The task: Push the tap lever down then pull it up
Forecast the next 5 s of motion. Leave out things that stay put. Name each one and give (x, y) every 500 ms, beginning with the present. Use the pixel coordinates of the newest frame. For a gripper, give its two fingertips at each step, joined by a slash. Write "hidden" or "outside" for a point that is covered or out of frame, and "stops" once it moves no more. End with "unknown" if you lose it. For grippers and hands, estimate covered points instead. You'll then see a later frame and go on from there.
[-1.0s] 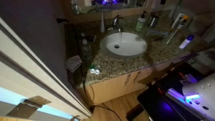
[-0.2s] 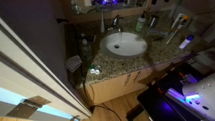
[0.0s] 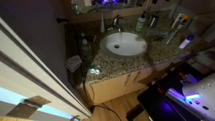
gripper: (166, 1)/(154, 3) outside/(141, 0) outside outside outside (144, 13)/(134, 15) (136, 16)/(127, 17) (130, 19)/(121, 20) (128, 20)/(119, 21) (125, 18)/(116, 18) (123, 19)/(117, 19)

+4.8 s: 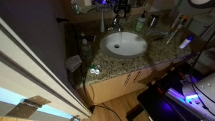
gripper: (124, 19)/(117, 19) (121, 19)/(118, 19) (122, 21)/(119, 21) (122, 28)/(120, 29) (129, 38)/(126, 40) (132, 23)/(125, 26) (133, 20)/(125, 22) (122, 24)/(114, 24) (122, 24)/(113, 23) (122, 25)/(114, 24) (120, 25)/(117, 25)

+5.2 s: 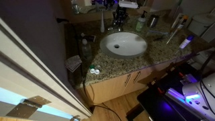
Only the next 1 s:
gripper: (119, 25)/(117, 25) (120, 19)/(117, 19) (124, 14)/(120, 13)

